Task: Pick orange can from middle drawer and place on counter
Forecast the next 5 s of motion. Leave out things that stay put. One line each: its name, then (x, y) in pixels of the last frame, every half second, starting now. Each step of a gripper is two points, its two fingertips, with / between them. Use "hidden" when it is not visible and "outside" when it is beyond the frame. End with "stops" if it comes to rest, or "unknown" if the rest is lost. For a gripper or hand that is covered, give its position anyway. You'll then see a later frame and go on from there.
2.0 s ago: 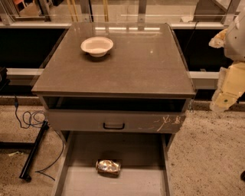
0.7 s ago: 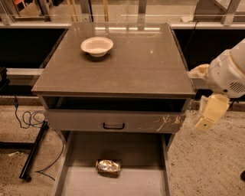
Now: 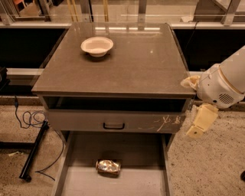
yellow two-finger gripper: (181, 83)/(189, 137) (169, 101)/(171, 153) (156, 119)/(150, 168) (155, 117)/(145, 166) (155, 117)/(143, 166) (147, 125)/(136, 172) (141, 136)/(129, 178) (139, 141)/(123, 180) (134, 147)/(120, 186) (128, 153)/(116, 191) (124, 153)/(112, 189)

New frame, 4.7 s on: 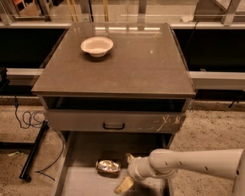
yellow two-finger gripper: (126, 154)/(115, 192) (122, 152)/(110, 187) (120, 152)/(107, 187) (118, 154)/(106, 186) (114, 160)/(106, 181) (112, 163)/(106, 177) (112, 163)/(106, 177) (112, 162)/(106, 176) (113, 160)/(108, 174) (113, 157)/(109, 173) (113, 156)/(109, 172)

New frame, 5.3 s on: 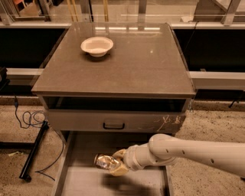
crumpled orange can: (108, 163) (107, 161) (114, 152) (133, 135) (134, 136) (134, 129) (139, 115) (140, 91) (136, 82) (130, 72) (121, 61)
yellow two-finger gripper: (113, 156)/(109, 172) (112, 153)/(110, 173) (119, 142)/(116, 165) (139, 127)/(134, 149) (140, 128)/(135, 151) (140, 121)/(135, 144) (145, 107)/(140, 128) (146, 84)/(140, 104) (142, 74)/(137, 94) (136, 65)/(131, 83) (127, 53)/(122, 70)

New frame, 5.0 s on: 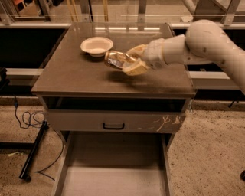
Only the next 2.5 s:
crumpled orange can: (121, 61) (122, 59) (123, 57) (124, 56) (124, 58) (123, 60)
yellow two-finger gripper: (127, 53)/(122, 70) (128, 51)/(123, 68) (129, 50)/(124, 66) (130, 49)/(125, 64) (131, 47)/(127, 71) (133, 45)/(128, 78)

